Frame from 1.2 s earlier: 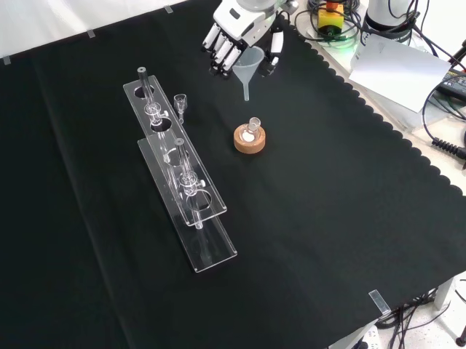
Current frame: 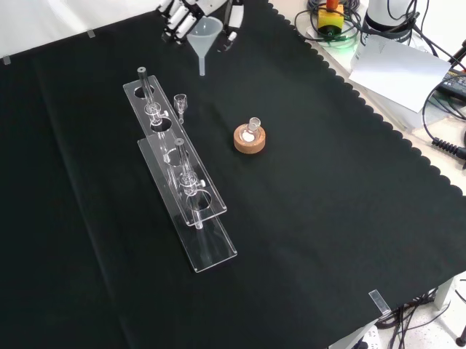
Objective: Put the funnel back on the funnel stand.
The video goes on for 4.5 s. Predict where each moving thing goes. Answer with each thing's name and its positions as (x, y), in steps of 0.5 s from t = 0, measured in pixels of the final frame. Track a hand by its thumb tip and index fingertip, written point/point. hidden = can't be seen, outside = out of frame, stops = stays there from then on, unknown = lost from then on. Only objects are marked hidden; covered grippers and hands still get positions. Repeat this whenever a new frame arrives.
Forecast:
translucent plastic funnel: (203, 38) (180, 35) (152, 39) (142, 49) (141, 56) (142, 64) (141, 72) (141, 80) stops
white five-fingered robot hand: (221, 50)/(180, 43) (197, 48)/(155, 40) (168, 53)/(125, 43) (158, 63)/(117, 54) (156, 71)/(116, 64) (158, 77)/(117, 72) (161, 79)/(113, 75) (164, 79)/(108, 76) (174, 66)/(113, 62) (190, 46)/(129, 39)

